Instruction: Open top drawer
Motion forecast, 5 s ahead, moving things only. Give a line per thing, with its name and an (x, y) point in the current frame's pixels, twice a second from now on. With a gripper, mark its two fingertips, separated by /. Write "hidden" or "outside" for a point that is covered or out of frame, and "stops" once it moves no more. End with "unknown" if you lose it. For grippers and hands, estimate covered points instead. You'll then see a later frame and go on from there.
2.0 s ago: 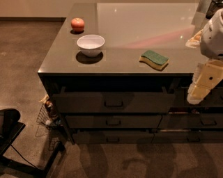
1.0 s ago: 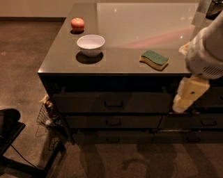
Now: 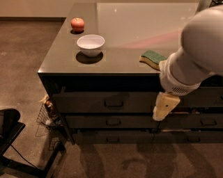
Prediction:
dark gray top drawer: (114, 100) (114, 100) (114, 100) (114, 100) (114, 100) (114, 100) (114, 101) (114, 108) (114, 110) stops
robot gripper: (157, 119)/(160, 65) (152, 121)/(153, 72) (148, 124)/(145, 79) (146, 125)/(142, 85) (147, 122)/(144, 86) (149, 120)/(146, 90) (151, 118)/(149, 98) (155, 119)/(153, 103) (157, 119)/(155, 108) (158, 118)/(156, 111) (167, 128)/(166, 123)

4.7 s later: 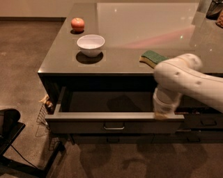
dark gray top drawer: (114, 112) (114, 112) (114, 113) (114, 113) (114, 113) (114, 113) (114, 113) (114, 113) (114, 114) (114, 115) (114, 119)
robot gripper: (159, 118)/(157, 113) (172, 133)/(171, 128) (185, 147)/(184, 143) (169, 125)/(169, 121) (157, 108)/(156, 103) (148, 99)/(148, 95) (145, 101)/(145, 97) (143, 103)/(143, 99) (145, 108)/(144, 105) (147, 117)/(146, 114) (150, 126)/(150, 123)

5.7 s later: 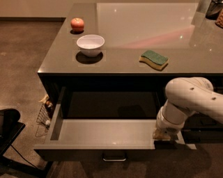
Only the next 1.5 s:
dark gray top drawer: (115, 126) (115, 131) (115, 132) (115, 138)
robot gripper: (155, 138)/(155, 135) (157, 145)/(156, 141) (157, 145)/(156, 141) (160, 160)/(158, 128)

